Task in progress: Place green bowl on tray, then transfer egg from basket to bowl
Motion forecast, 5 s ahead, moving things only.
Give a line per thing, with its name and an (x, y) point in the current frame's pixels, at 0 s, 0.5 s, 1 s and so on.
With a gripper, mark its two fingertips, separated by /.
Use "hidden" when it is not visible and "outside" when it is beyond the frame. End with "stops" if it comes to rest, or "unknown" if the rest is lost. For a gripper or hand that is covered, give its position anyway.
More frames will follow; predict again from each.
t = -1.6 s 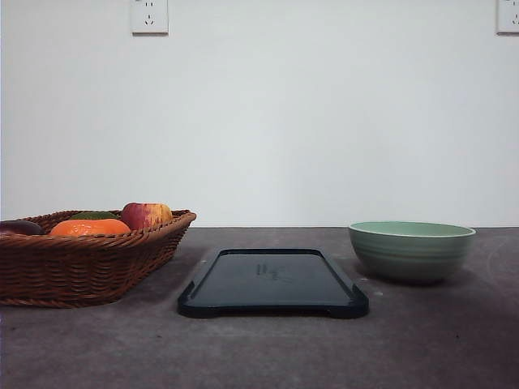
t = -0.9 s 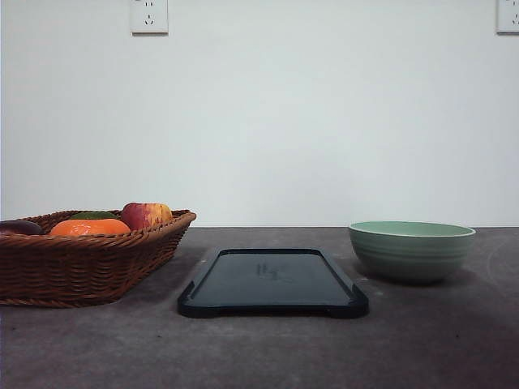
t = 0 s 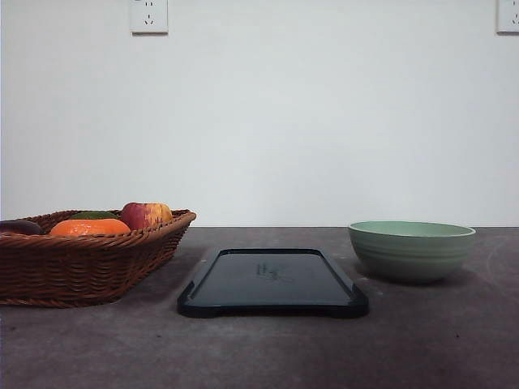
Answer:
green bowl: (412, 251) (412, 251) (412, 251) (412, 251) (412, 251) (412, 251) (412, 251) (359, 206) (290, 189) (256, 227) (268, 244)
robot's right gripper: outside outside outside outside (495, 96)/outside (468, 186)/(498, 193) (457, 239)/(476, 244) (445, 218)/(445, 218) (314, 170)/(314, 170) (294, 225)/(294, 225) (295, 229)/(317, 230)

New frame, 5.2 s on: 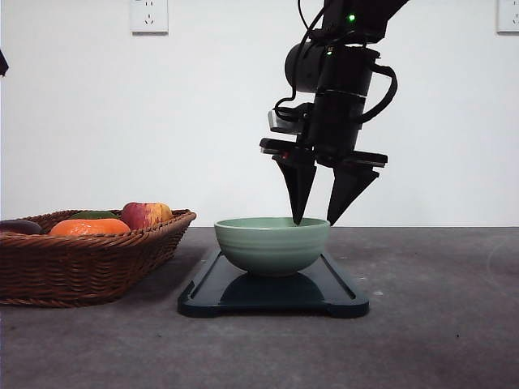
robot's left gripper: outside outside outside outside/(15, 61) (40, 73)/(71, 62) (91, 173)/(119, 169) (96, 216)/(123, 216) (88, 241)/(116, 242) (88, 251)/(115, 252) (89, 251)/(117, 252) (86, 267)/(113, 268)
robot's right gripper: (293, 228)/(317, 230) (286, 151)/(310, 155) (354, 136)/(380, 141) (422, 151)/(450, 155) (431, 158)/(458, 161) stops

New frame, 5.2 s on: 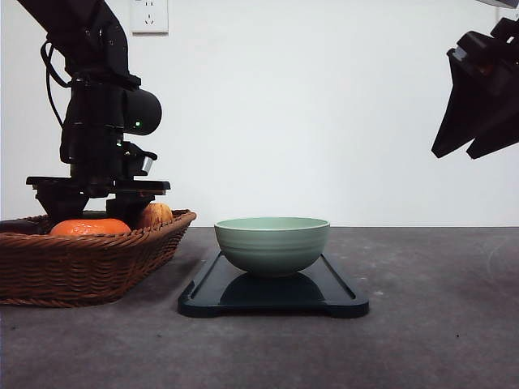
brown egg: hidden hidden (88, 193) (146, 146) (222, 121) (259, 158) (267, 202) (267, 229) (272, 243) (273, 244) hidden
robot's left gripper: (88, 266)/(113, 268) (90, 266)/(109, 268) (87, 233)/(107, 235) (133, 157)/(151, 155) (238, 125)/(256, 121) (264, 169)/(283, 166) (277, 210)/(295, 208) (273, 250)/(292, 250) (281, 260)/(301, 260) (281, 262)/(301, 262) (277, 263)/(305, 263)

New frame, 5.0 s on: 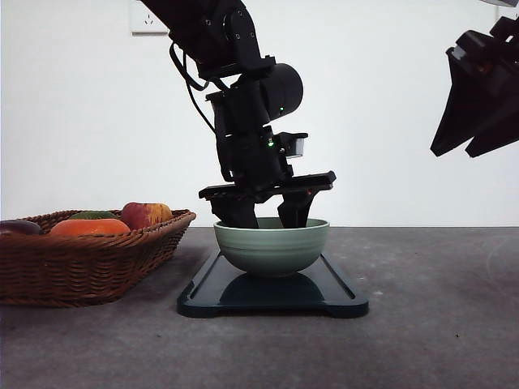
robot's left gripper: (277, 263)/(305, 263) (271, 218)/(298, 216) (263, 107)/(288, 99) (144, 108)/(170, 96) (58, 109)/(75, 101) (64, 104)/(64, 104) outside outside stops
robot's right gripper: (429, 155)/(456, 158) (429, 153)/(456, 156) (432, 149)/(458, 151) (425, 147)/(451, 151) (417, 144)/(433, 148) (421, 140)/(422, 140) (420, 138)/(422, 139) (420, 138)/(422, 138) (414, 127)/(416, 127) outside outside

